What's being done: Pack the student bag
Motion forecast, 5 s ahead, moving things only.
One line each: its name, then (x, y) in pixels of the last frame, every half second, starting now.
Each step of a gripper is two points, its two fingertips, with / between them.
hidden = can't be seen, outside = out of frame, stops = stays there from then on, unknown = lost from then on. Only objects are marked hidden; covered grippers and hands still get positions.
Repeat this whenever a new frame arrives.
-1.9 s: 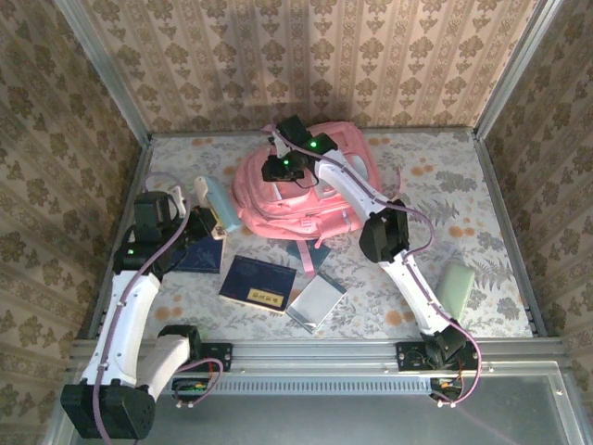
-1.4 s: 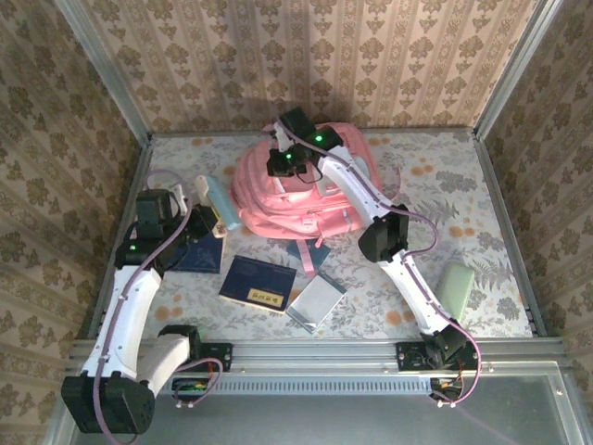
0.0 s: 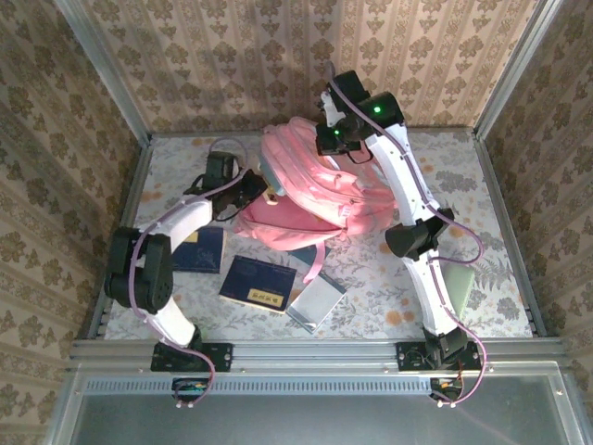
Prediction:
pink backpack: (318, 187) (336, 192) (354, 196) (362, 196) (358, 192) (361, 189) (359, 188) (349, 186) (322, 190) (311, 196) (311, 199)
small teal wallet: (309, 251) (317, 256) (326, 260) (332, 262) stops
robot's left gripper: (264, 188)/(266, 186) (283, 192)/(284, 190) (289, 194)/(291, 193) (315, 200)/(317, 199) (347, 186)/(348, 184) (359, 186)/(368, 173) (345, 197)/(360, 181) (305, 198)/(323, 183) (253, 191)/(273, 174) (234, 204)/(257, 188) (212, 207)/(245, 200)
robot's right gripper: (322, 149)/(323, 149) (339, 160)/(340, 159) (350, 177)/(351, 176) (346, 177)/(346, 177) (335, 162)/(336, 163) (339, 155)/(340, 155) (343, 151)/(343, 152) (341, 151)/(341, 151) (311, 146)/(319, 150) (324, 155)/(339, 159) (339, 159)/(356, 160)

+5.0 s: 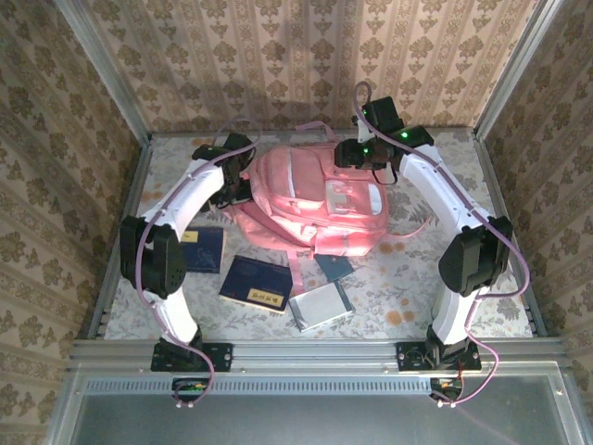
light green pencil case: (453, 294) (453, 294) (453, 294) (453, 294) (451, 294) (417, 266) (403, 260) (399, 261) (400, 251) (360, 231) (328, 229)
robot's left gripper: (212, 207)/(245, 200) (192, 202)/(226, 205) (214, 197)/(251, 200) (245, 196)/(279, 201) (251, 193)/(283, 197) (250, 193)/(281, 196) (252, 193)/(282, 197) (253, 194)/(283, 198) (257, 195)/(287, 198) (291, 192)/(315, 192) (311, 199)/(333, 197)
robot's right gripper: (339, 159)/(357, 160) (348, 155)/(370, 153) (392, 184)/(417, 185) (450, 238)/(481, 261) (450, 268)/(471, 299) (412, 241)/(428, 262) (393, 240)/(420, 255) (387, 252)/(419, 258) (390, 247)/(414, 252) (347, 240)/(366, 235) (323, 239)/(340, 231)

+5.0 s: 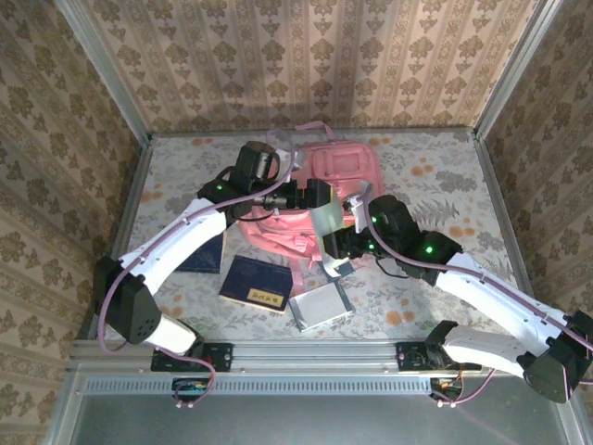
light green pencil case: (328, 229) (324, 226) (309, 221) (253, 222) (227, 239) (224, 248) (223, 248) (224, 248) (230, 230) (240, 206) hidden
small teal wallet: (332, 262) (332, 262) (332, 262) (332, 262) (332, 262) (332, 262) (332, 262) (334, 262) (347, 270) stops
robot's left gripper: (310, 200)/(333, 197) (324, 206)/(339, 203) (312, 202)/(322, 199) (235, 198)/(244, 192) (209, 222)/(222, 217) (210, 226)/(225, 223) (210, 226)/(225, 224) (211, 225)/(226, 222) (214, 212)/(227, 207) (230, 188)/(238, 179) (278, 174)/(283, 165)
robot's right gripper: (324, 239)/(341, 231) (320, 237)/(338, 229) (310, 237)/(338, 221) (308, 208)/(341, 192) (272, 192)/(294, 188) (268, 189)/(284, 189) (270, 196)/(274, 196) (277, 195)/(277, 195) (299, 189)/(300, 189) (305, 163)/(306, 164) (306, 149)/(306, 150)

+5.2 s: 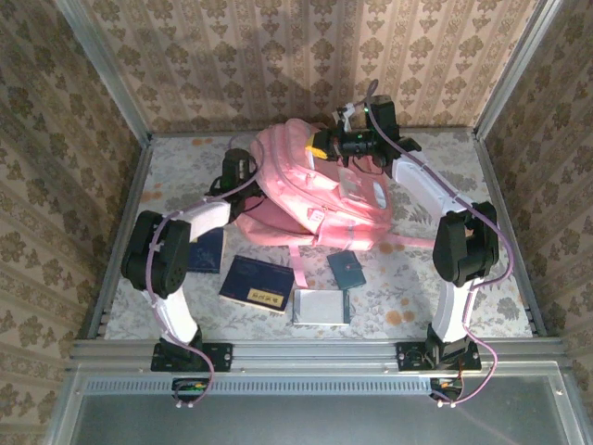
robot's left gripper: (292, 176)/(296, 168) (321, 194)/(328, 184) (305, 199)/(319, 180) (281, 202)/(299, 186) (252, 203)/(275, 189) (232, 207)/(257, 193) (227, 217)/(253, 202) (237, 219)/(266, 211) (297, 247)/(324, 248) (320, 258)/(342, 258) (321, 264)/(343, 264)
robot's right gripper: (306, 146)/(306, 146) (305, 146)/(305, 146) (310, 143)/(311, 144) (314, 147)/(314, 147) (311, 154)/(311, 154) (318, 147)/(319, 147) (314, 151)/(321, 149) (323, 164)/(344, 157) (353, 235)/(368, 236) (362, 261)/(366, 262) (363, 267)/(366, 267)

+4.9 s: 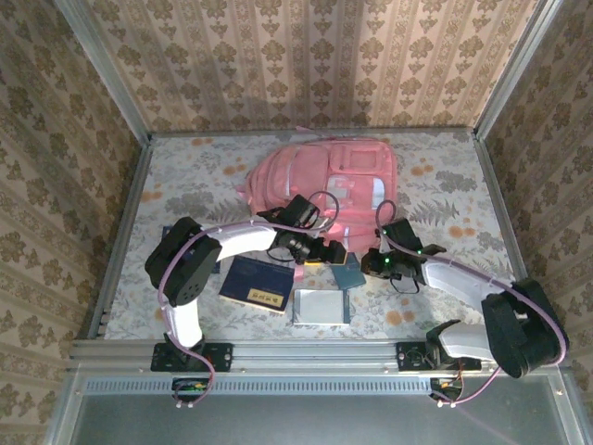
small teal wallet: (347, 270) (345, 269) (340, 267) (339, 261) (330, 249) (284, 212) (252, 207) (241, 210) (230, 209) stops
robot's left gripper: (321, 263)/(343, 263) (325, 269)/(347, 269) (330, 269)/(350, 270) (338, 270)/(342, 270) (331, 252)/(335, 253) (280, 220)/(283, 219) (251, 214)/(254, 213) (238, 218)/(241, 217) (228, 216)/(231, 215) stops
robot's right gripper: (362, 267)/(365, 267) (363, 274)/(365, 274) (352, 276)/(353, 277) (353, 277)/(354, 277) (347, 251)/(355, 251) (332, 223)/(340, 224) (296, 181)/(304, 183) (283, 153)/(293, 155) (288, 164)/(297, 165) (284, 175)/(293, 176) (291, 174)/(292, 174)

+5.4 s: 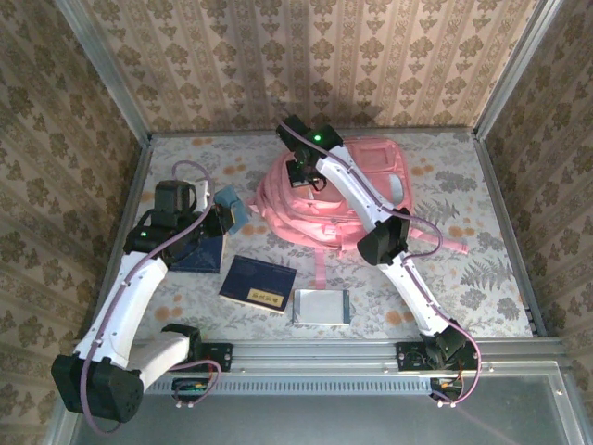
pink backpack: (335, 194) (353, 195) (365, 198) (368, 195) (352, 188) (345, 186) (345, 188) (342, 193) (338, 203) (332, 206) (329, 207)
light green pencil case: hidden hidden hidden (367, 231) (341, 225) (332, 221) (331, 224) (326, 227) (323, 236) hidden hidden
small teal wallet: (231, 210) (231, 210) (248, 213) (282, 205) hidden hidden hidden hidden hidden hidden hidden
robot's left gripper: (229, 217)/(231, 216) (229, 217)/(232, 216) (248, 221)/(251, 220) (281, 212)/(282, 211) (323, 189)/(324, 188) (353, 197)/(357, 191) (336, 204)/(350, 190) (292, 214)/(315, 205) (251, 227)/(281, 223) (216, 224)/(251, 229) (266, 268)/(293, 279)
robot's right gripper: (307, 180)/(307, 180) (333, 183)/(334, 183) (338, 200)/(339, 200) (347, 167)/(348, 167) (343, 151)/(343, 152) (338, 142)/(338, 142) (343, 145)/(343, 145) (342, 151)/(342, 151) (340, 153)/(351, 157) (363, 176)/(375, 175) (346, 275)/(358, 273)

